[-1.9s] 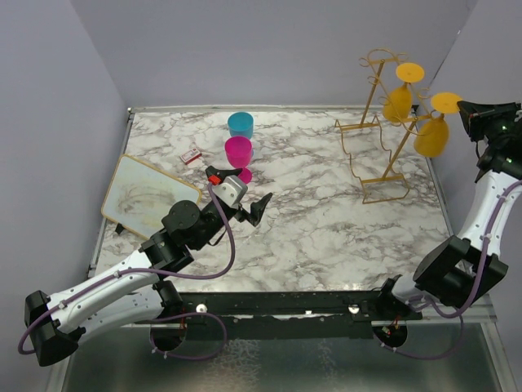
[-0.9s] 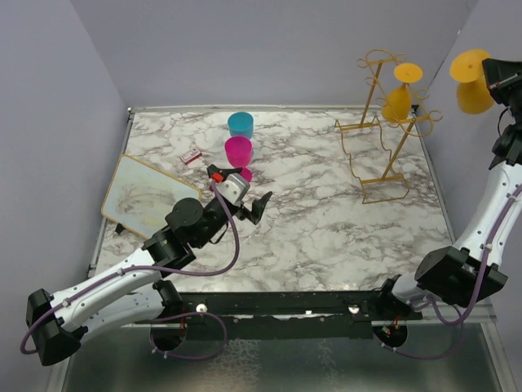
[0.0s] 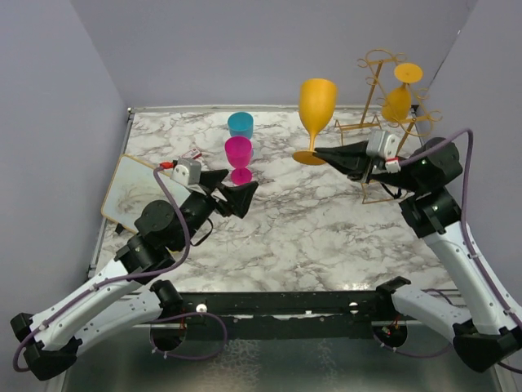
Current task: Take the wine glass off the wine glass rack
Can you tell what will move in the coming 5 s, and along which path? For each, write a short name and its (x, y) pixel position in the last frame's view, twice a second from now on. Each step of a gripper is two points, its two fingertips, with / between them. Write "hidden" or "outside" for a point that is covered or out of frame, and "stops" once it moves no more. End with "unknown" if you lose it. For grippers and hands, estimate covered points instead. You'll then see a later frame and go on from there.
yellow wine glass: (316, 113) (315, 143) (309, 157) (306, 161) (306, 163) (305, 164) (304, 164) (303, 164) (302, 163) (292, 161) (276, 198)
robot's left gripper: (231, 170)/(258, 182) (254, 153)/(283, 160) (263, 149)/(286, 159) (286, 154)/(303, 162) (293, 157)/(310, 163) (297, 154)/(315, 161) (297, 154)/(316, 161) (296, 153)/(316, 160) (296, 154)/(315, 161) (281, 146)/(302, 159) (267, 141)/(291, 157)
robot's right gripper: (315, 150)/(315, 149) (315, 194)/(315, 192) (311, 205)/(312, 204) (308, 210)/(308, 208) (307, 210)/(307, 209) (306, 210)/(306, 209) (305, 211)/(305, 210) (305, 211)/(305, 210) (305, 211)/(305, 210) (308, 222)/(312, 189) (330, 202)/(352, 166)

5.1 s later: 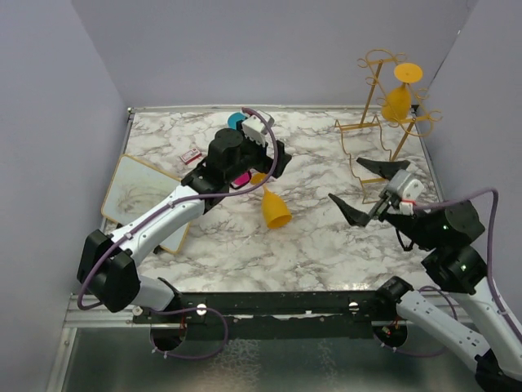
yellow wine glass: (273, 206) (274, 206) (274, 206) (285, 199) (283, 188) (280, 188) (278, 188) (279, 186) (280, 183) (279, 173) (278, 172)
robot's left gripper: (266, 141)/(290, 155) (246, 176)/(271, 189) (250, 214)/(272, 231) (262, 204)/(284, 217) (276, 197)/(284, 201) (280, 191)/(280, 191) (250, 164)/(266, 169) (213, 142)/(236, 146) (210, 150)/(233, 155) stops
robot's right gripper: (328, 192)/(354, 159) (308, 184)/(334, 166) (316, 176)/(343, 158) (324, 179)/(353, 160) (333, 179)/(362, 161) (336, 179)/(366, 162) (311, 194)/(332, 172) (284, 210)/(293, 189) (289, 195)/(294, 183) (289, 173)/(289, 173) (291, 161)/(291, 160)

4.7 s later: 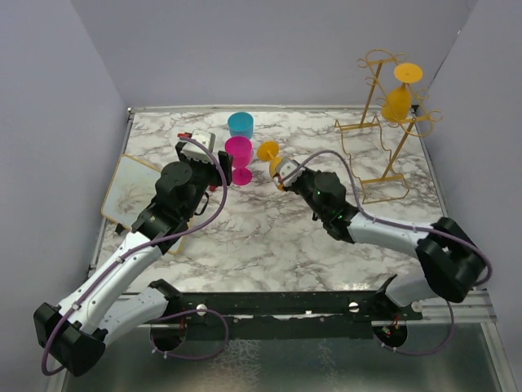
robot's left gripper: (208, 149)/(232, 155) (213, 154)/(238, 161) (215, 153)/(240, 161) (215, 153)/(240, 161) (215, 154)/(240, 161) (216, 154)/(241, 162) (215, 153)/(245, 163) (215, 153)/(246, 164) (217, 154)/(247, 165) (222, 156)/(252, 169) (222, 156)/(252, 169)
robot's right gripper: (291, 161)/(291, 161) (292, 166)/(293, 166) (293, 163)/(294, 162) (288, 159)/(290, 158) (284, 157)/(295, 152) (295, 126)/(315, 118) (357, 115)/(386, 107) (398, 80)/(427, 82) (431, 68)/(443, 78) (429, 61)/(435, 70) (421, 66)/(426, 73)

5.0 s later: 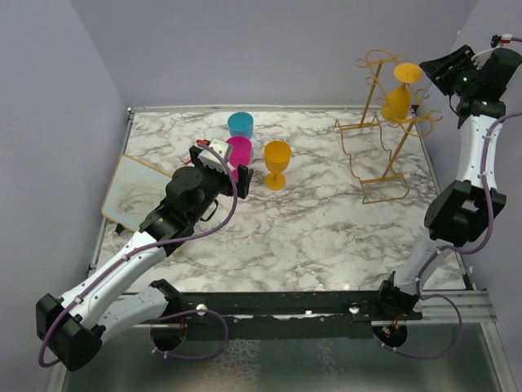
yellow wine glass: (400, 95) (400, 95) (405, 96) (416, 94) (412, 95) (413, 92) (419, 89) (424, 90) (428, 92) (432, 93) (441, 87)
gold wire wine glass rack: (384, 132) (384, 132) (384, 132) (386, 131) (386, 131) (388, 131) (391, 131) stops
robot's right gripper: (421, 66)/(427, 73) (418, 69)/(422, 74) (414, 70)/(415, 72) (416, 67)/(416, 68) (423, 71)/(423, 72) (426, 66)/(427, 67) (434, 63)/(434, 64) (438, 63)/(438, 64) (442, 67)/(443, 68) (444, 67)/(444, 68) (452, 61)/(452, 62)

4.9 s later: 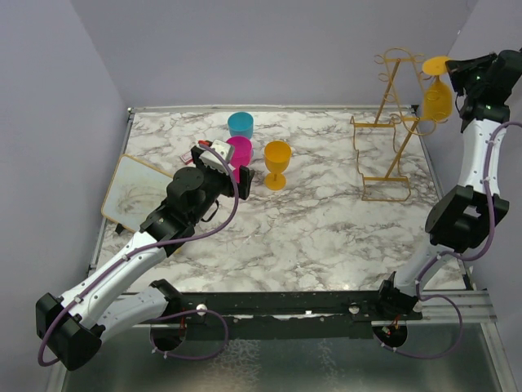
yellow wine glass: (437, 91) (458, 66) (395, 41) (335, 107) (294, 156) (289, 166) (286, 170) (285, 170) (283, 172) (282, 180) (279, 190)
robot's left gripper: (224, 157)/(253, 170) (224, 157)/(253, 170) (222, 156)/(252, 169) (225, 161)/(254, 170) (234, 157)/(261, 163) (266, 163)/(283, 173) (274, 164)/(290, 169) (274, 162)/(292, 168) (273, 166)/(292, 172) (272, 164)/(291, 171) (253, 168)/(274, 183)
robot's right gripper: (449, 64)/(449, 65) (467, 39)/(467, 40) (389, 40)/(390, 40) (316, 145)/(316, 144) (304, 206)/(304, 205) (299, 216)/(299, 214) (298, 215)/(298, 214) (297, 216)/(296, 214) (296, 219)/(296, 217) (297, 220)/(296, 215) (307, 230)/(306, 195)

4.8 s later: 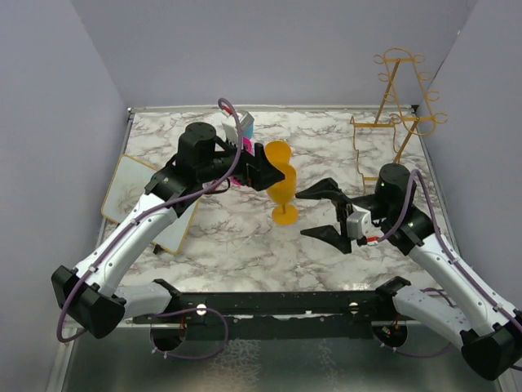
yellow wine glass: (281, 189) (275, 191) (273, 194) (277, 198) (274, 197) (270, 198) (277, 202) (289, 172) (295, 165) (295, 166) (287, 176)
robot's left gripper: (265, 164)/(284, 175) (247, 175)/(269, 189) (233, 174)/(260, 182) (233, 178)/(259, 185) (230, 179)/(257, 186) (230, 179)/(256, 186) (229, 173)/(256, 180) (238, 166)/(263, 174) (246, 158)/(268, 168) (242, 141)/(266, 154) (255, 154)/(275, 161)
robot's right gripper: (301, 232)/(296, 197) (308, 203)/(321, 164) (286, 179)/(304, 161) (274, 173)/(292, 169) (278, 178)/(286, 177) (275, 186)/(277, 186) (282, 199)/(283, 199) (308, 213)/(308, 212) (305, 204)/(305, 203) (312, 202)/(312, 201) (302, 213)/(302, 212)

